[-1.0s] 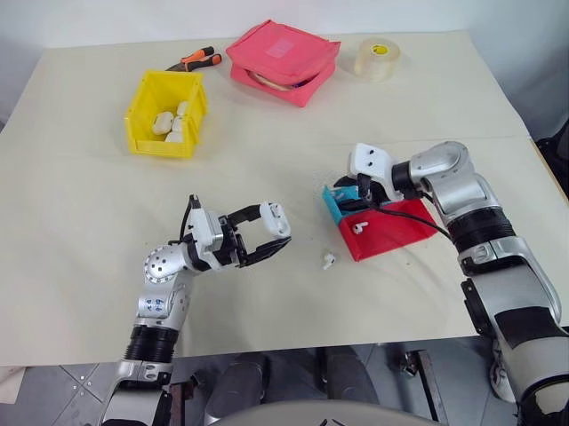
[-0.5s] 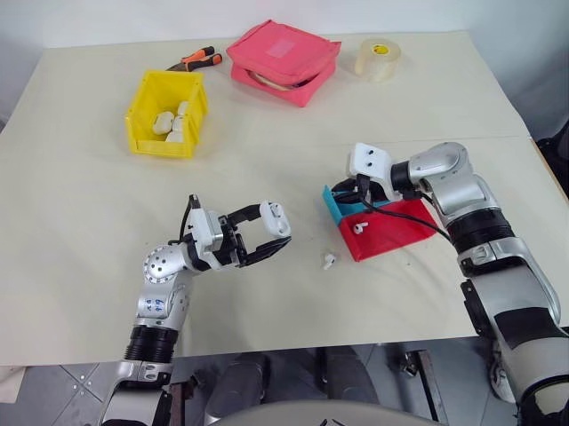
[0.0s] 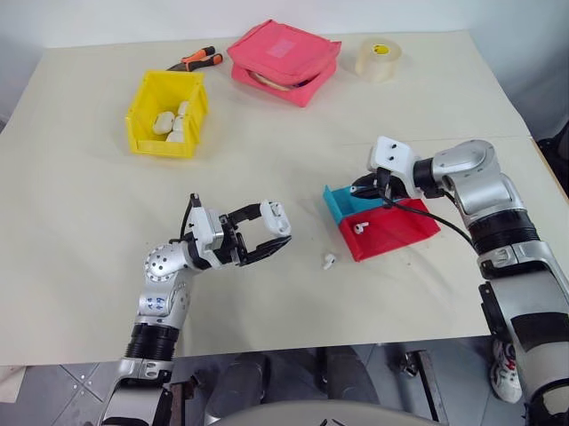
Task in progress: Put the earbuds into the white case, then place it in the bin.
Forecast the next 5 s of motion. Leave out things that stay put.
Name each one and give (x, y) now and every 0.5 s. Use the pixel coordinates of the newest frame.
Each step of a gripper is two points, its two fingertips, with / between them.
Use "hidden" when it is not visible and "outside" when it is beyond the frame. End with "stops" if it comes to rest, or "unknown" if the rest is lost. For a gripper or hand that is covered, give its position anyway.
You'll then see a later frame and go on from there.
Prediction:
white earbud charging case: (276, 219) (281, 220) (300, 217) (311, 212) (309, 211) (313, 214) (311, 215) (307, 219) stops
white earbud: (354, 189) (352, 178) (331, 189) (315, 209) (312, 212) (320, 217) (319, 220) (314, 226) stops
left gripper: (271, 207)/(292, 237) (276, 208)/(295, 238) (300, 205)/(313, 239) (312, 200)/(324, 237) (311, 200)/(325, 236) (314, 203)/(326, 238) (312, 204)/(324, 239) (309, 206)/(321, 242) stops
right gripper: (351, 185)/(350, 193) (352, 174)/(349, 182) (329, 184)/(326, 194) (316, 204)/(310, 214) (314, 208)/(307, 217) (321, 211)/(315, 223) (319, 215)/(313, 228) (313, 219)/(309, 232) (310, 219)/(306, 232) (310, 220)/(305, 233) (316, 217)/(309, 235)

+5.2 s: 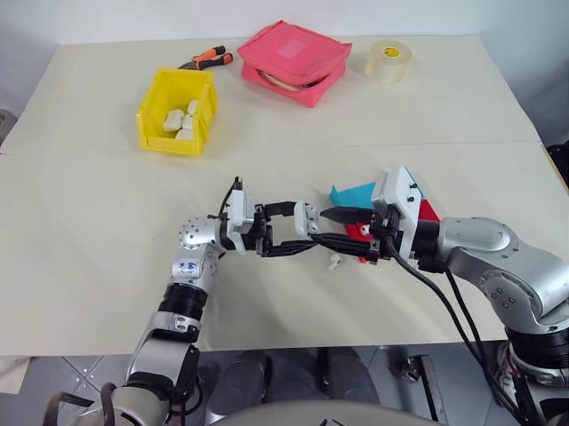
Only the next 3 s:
white earbud charging case: (307, 219) (304, 216) (306, 215) (308, 214) (294, 178) (210, 105) (179, 112)
left gripper: (308, 208)/(319, 242) (305, 201)/(315, 237) (308, 201)/(315, 236) (311, 201)/(316, 234) (296, 165)/(303, 197) (199, 100)/(228, 113) (168, 108)/(196, 106)
right gripper: (320, 213)/(310, 236) (341, 206)/(331, 229) (317, 208)/(311, 221) (293, 209)/(292, 213) (355, 186)/(354, 190) (365, 157)/(352, 194) (368, 137)/(354, 183)

